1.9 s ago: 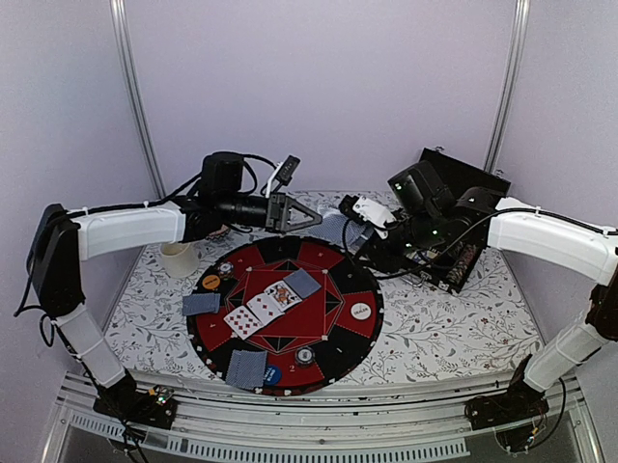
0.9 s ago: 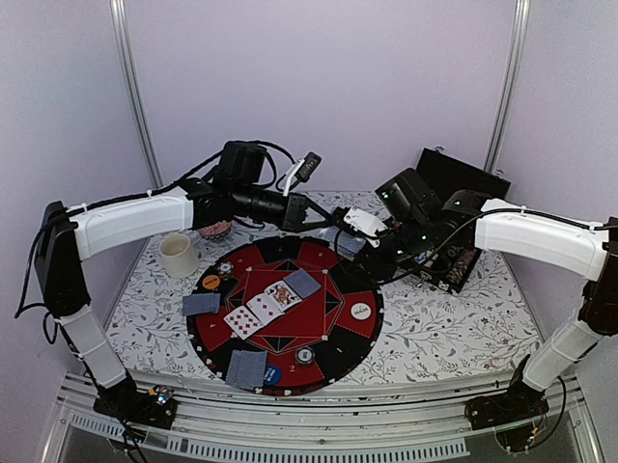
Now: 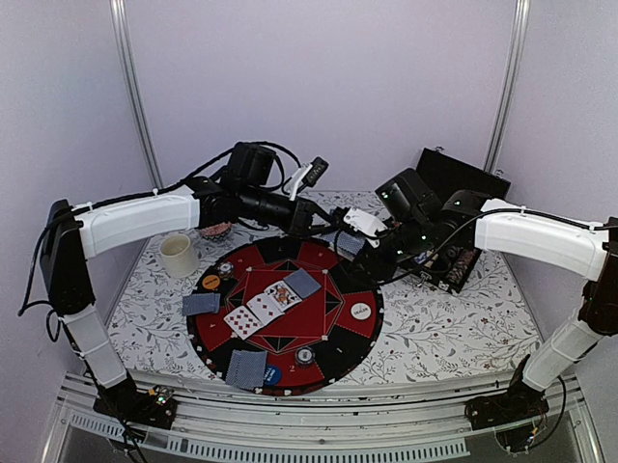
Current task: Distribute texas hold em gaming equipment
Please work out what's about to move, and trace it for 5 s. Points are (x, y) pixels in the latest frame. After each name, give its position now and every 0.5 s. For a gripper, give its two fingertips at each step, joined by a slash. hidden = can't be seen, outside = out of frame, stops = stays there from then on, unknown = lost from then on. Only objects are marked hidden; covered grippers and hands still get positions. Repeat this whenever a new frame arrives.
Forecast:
blue-backed playing card: (340, 240) (339, 239) (338, 237) (338, 234) (338, 232) (338, 231) (339, 230) (339, 229) (337, 226) (333, 228) (330, 230)
left gripper: (339, 224)/(337, 229) (335, 219)/(334, 222) (333, 218)/(332, 222) (333, 218)/(332, 222) (331, 214)/(330, 218) (328, 210)/(327, 214) (331, 215)/(330, 218) (330, 216)/(329, 220) (327, 209)/(326, 213) stops

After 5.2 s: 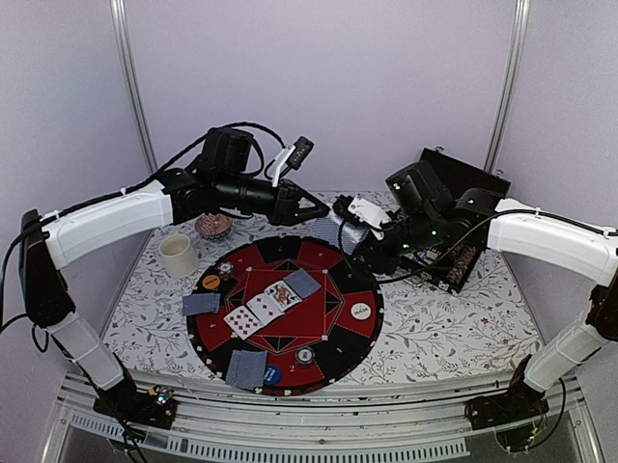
blue-backed playing card: (329, 230) (333, 230) (330, 230) (330, 229) (327, 227) (326, 227) (327, 236) (302, 339) stops
deck of blue-backed cards: (350, 230) (350, 230) (350, 230) (350, 230) (350, 229) (350, 230) (350, 231) (350, 230) (351, 231) (363, 268) (372, 327)
left gripper: (330, 209)/(328, 213) (335, 218)/(333, 223) (330, 214)/(328, 218) (328, 214)/(326, 218) (326, 207)/(325, 211) (328, 208)/(326, 212) (331, 214)/(329, 219) (331, 214)/(330, 219) (330, 211)/(328, 216) (319, 239)/(316, 245) (300, 284)/(297, 290)
right gripper: (354, 231)/(355, 244) (354, 231)/(355, 244) (354, 231)/(355, 244) (354, 231)/(355, 244) (354, 232)/(355, 244) (354, 232)/(355, 245) (354, 232)/(355, 245) (354, 232)/(355, 245) (358, 233)/(358, 246) (370, 270)/(368, 282) (377, 329)/(374, 341)

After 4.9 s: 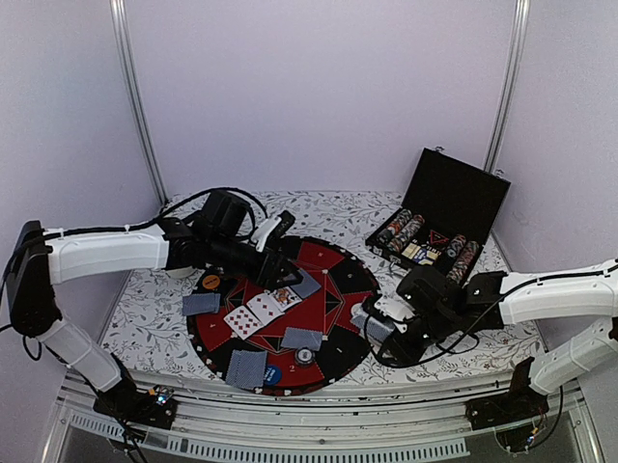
blue-backed playing card: (302, 339) (302, 339) (302, 339) (302, 339) (302, 339) (302, 339) (302, 339) (304, 338) (311, 327) (319, 291) (323, 261)
deck of blue-backed cards: (372, 324) (372, 340) stops
left gripper: (302, 276)/(299, 282) (293, 321)/(288, 327) (289, 316)/(283, 323) (286, 311)/(278, 319) (273, 331)/(265, 338) (292, 344)/(288, 352) (298, 344)/(295, 352) (302, 343)/(299, 350) (306, 333)/(304, 339) (312, 296)/(310, 301) (316, 264)/(314, 268)
right gripper: (378, 326)/(375, 338) (377, 342)/(374, 354) stops

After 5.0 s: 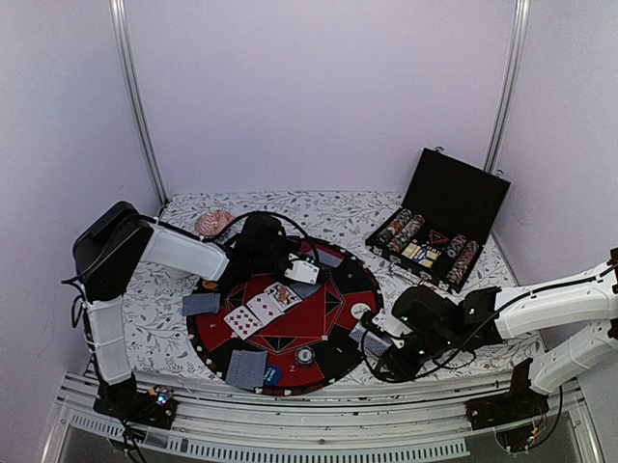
blue-backed playing card: (323, 258) (326, 273) stops
deck of blue-backed cards: (370, 339) (370, 339) (370, 339) (370, 339) (370, 339) (370, 339) (369, 341) (368, 347) (368, 349) stops
left gripper: (317, 261)/(315, 265) (317, 274)/(315, 278) (316, 272)/(314, 276) (316, 269)/(313, 275) (316, 268)/(312, 275) (317, 265)/(312, 275) (322, 254)/(319, 265) (332, 254)/(327, 263) (342, 298)/(336, 305) (354, 329)/(349, 336) (362, 337)/(356, 345)
right gripper: (375, 341)/(372, 353) (375, 341)/(372, 353) (375, 341)/(372, 353) (375, 341)/(372, 353) (375, 341)/(372, 353) (375, 341)/(372, 353) (374, 343)/(371, 355) (373, 350)/(370, 360) stops

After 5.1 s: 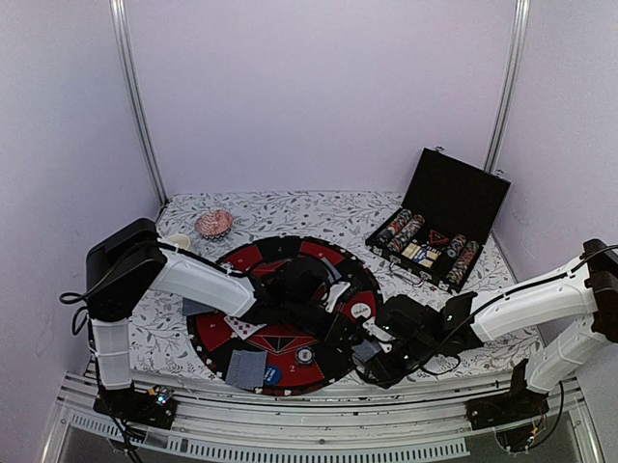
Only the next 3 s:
deck of blue-backed cards: (371, 353) (371, 355) (374, 359) (379, 367) stops
left gripper: (363, 339)/(356, 346) (361, 346)/(355, 355) (367, 351)/(360, 361) (377, 349)/(368, 364) (303, 315)/(298, 331) (227, 279)/(227, 297) (162, 249)/(166, 268)
right gripper: (371, 354)/(368, 365) (370, 356)/(366, 367) (372, 354)/(370, 368) (377, 344)/(386, 362) (412, 310)/(418, 328) (448, 276)/(451, 294) (478, 247)/(479, 264)

